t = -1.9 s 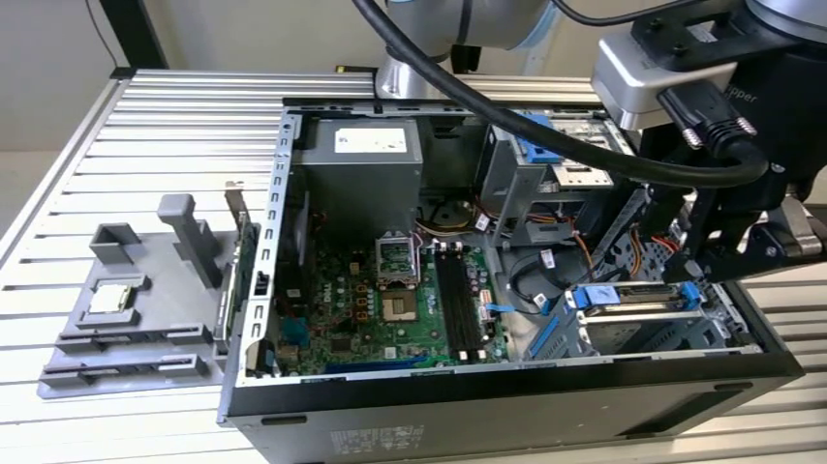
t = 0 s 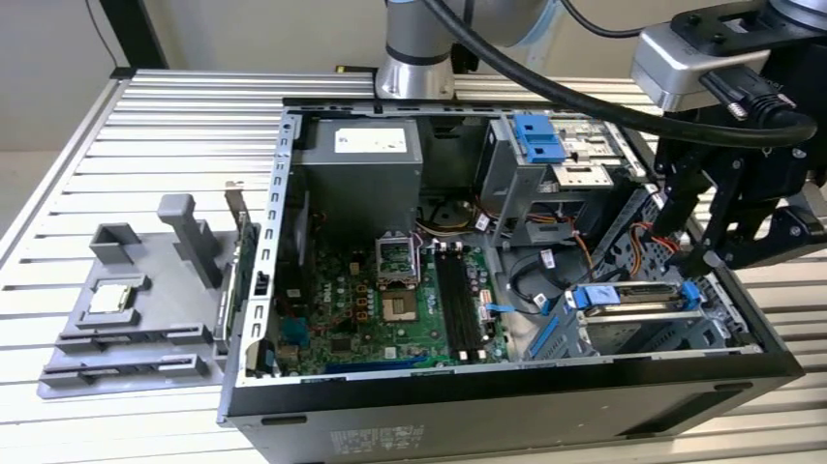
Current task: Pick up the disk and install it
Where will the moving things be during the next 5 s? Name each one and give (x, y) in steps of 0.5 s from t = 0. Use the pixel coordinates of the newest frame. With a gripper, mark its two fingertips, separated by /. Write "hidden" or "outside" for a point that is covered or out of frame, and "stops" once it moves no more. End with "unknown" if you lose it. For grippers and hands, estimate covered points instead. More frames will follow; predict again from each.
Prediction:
gripper: (659, 200)/(723, 288) (662, 201)/(726, 287) (664, 201)/(728, 286) (674, 198)/(740, 283) stops

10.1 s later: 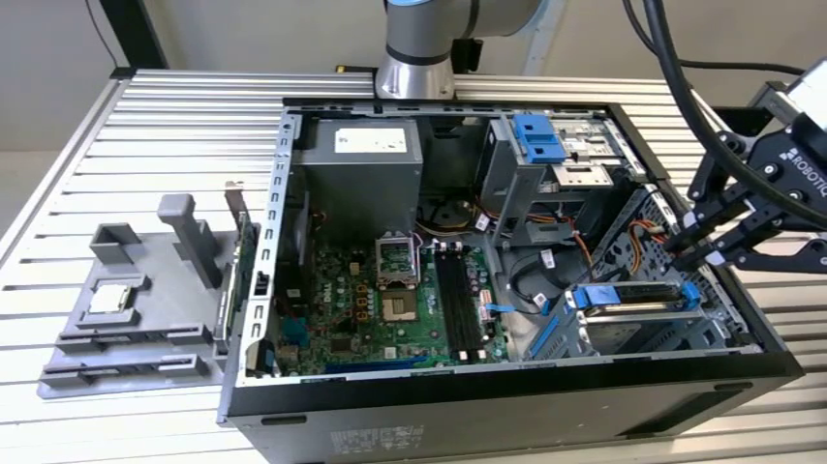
gripper: (667, 210)/(722, 295) (669, 210)/(724, 294) (669, 209)/(724, 294) (669, 209)/(724, 294) (682, 257)/(682, 257) (682, 257)/(682, 257) (684, 254)/(684, 254) (685, 251)/(685, 251) (683, 253)/(683, 253) (676, 255)/(676, 255) (670, 255)/(670, 255)

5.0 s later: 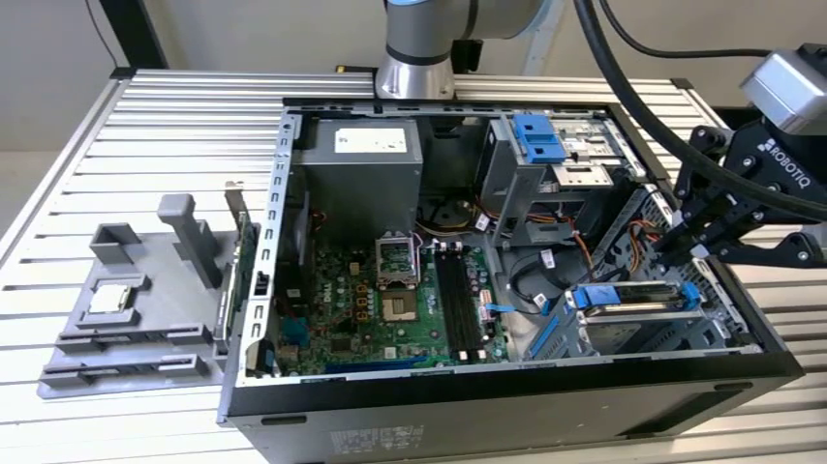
black power connector with orange wires: (659, 253) (660, 254) (662, 258) (658, 263) (655, 266) stops
gripper: (670, 255)/(670, 255) (671, 258)/(671, 258) (673, 262)/(673, 262) (673, 266)/(673, 266) (668, 275)/(668, 275) stops

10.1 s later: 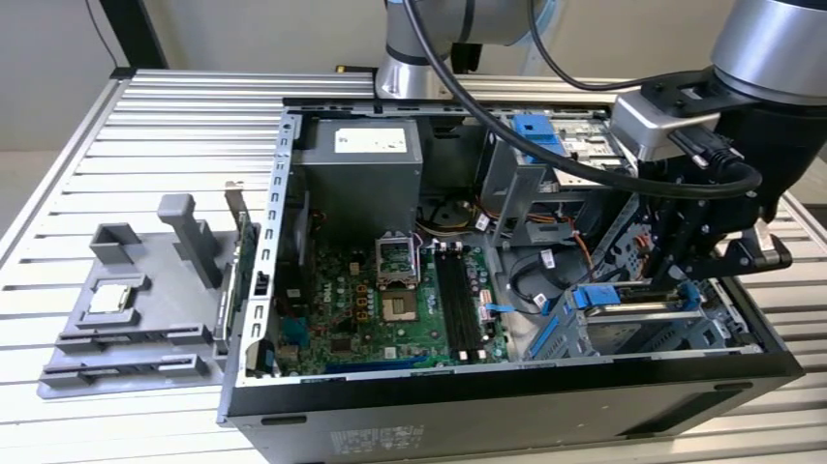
gripper: (661, 281)/(661, 281) (660, 281)/(660, 281) (660, 282)/(660, 282) (658, 283)/(658, 283) (656, 285)/(656, 285) (654, 287)/(654, 287) (652, 290)/(652, 290) (651, 292)/(651, 292) (651, 292)/(651, 292) (631, 248)/(686, 324) (641, 234)/(701, 312)

